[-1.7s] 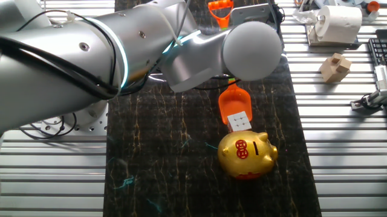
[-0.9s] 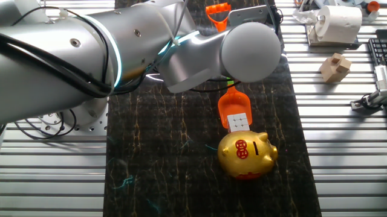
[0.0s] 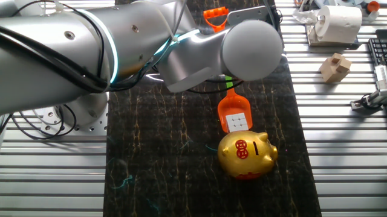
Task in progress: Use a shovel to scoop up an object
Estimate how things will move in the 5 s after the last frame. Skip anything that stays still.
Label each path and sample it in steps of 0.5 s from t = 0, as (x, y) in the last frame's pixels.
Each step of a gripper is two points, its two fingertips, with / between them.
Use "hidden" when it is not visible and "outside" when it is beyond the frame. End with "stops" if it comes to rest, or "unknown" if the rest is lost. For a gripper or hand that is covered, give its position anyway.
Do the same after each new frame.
small Rubik's cube: (236, 124) (236, 124) (236, 124) (235, 124) (233, 124) (231, 123) (228, 122) (224, 121) (222, 120) stops

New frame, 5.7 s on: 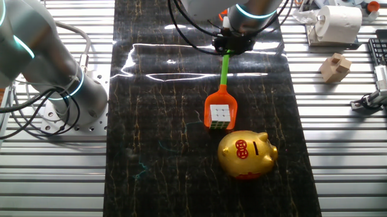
orange toy shovel with green shaft: (224, 74) (224, 71) (225, 68) (225, 68) (225, 68) (225, 68) (224, 67) (224, 66) (223, 64) (222, 62) (218, 61)
small Rubik's cube: (220, 116) (220, 113) (220, 108) (220, 109) (220, 109) (220, 109) (219, 108) (217, 107) (215, 105) (213, 103) (208, 102)
gripper: (224, 55)/(229, 56) (225, 52)/(229, 52) (226, 48)/(230, 49) (225, 48)/(230, 49) (225, 49)/(230, 49) (225, 49)/(230, 49) (226, 49)/(230, 49) (226, 48)/(231, 49) (225, 45)/(230, 46) (225, 44)/(230, 45) (221, 43)/(226, 45)

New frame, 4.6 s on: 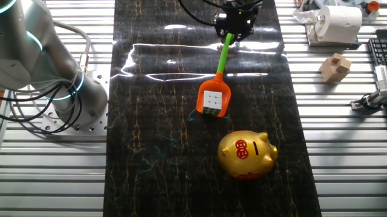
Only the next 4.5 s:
orange toy shovel with green shaft: (221, 61) (217, 61) (213, 61) (210, 62) (206, 63) (204, 64) (205, 63) (206, 62) stops
small Rubik's cube: (212, 102) (207, 102) (203, 102) (201, 103) (199, 103) (197, 103) (199, 101) (200, 94) (201, 87) (200, 87)
gripper: (224, 43)/(229, 44) (219, 43)/(223, 44) (215, 43)/(220, 45) (213, 44)/(217, 45) (208, 46)/(213, 47) (207, 46)/(212, 47) (208, 46)/(213, 47) (208, 46)/(214, 47) (208, 43)/(219, 46) (218, 38)/(226, 41)

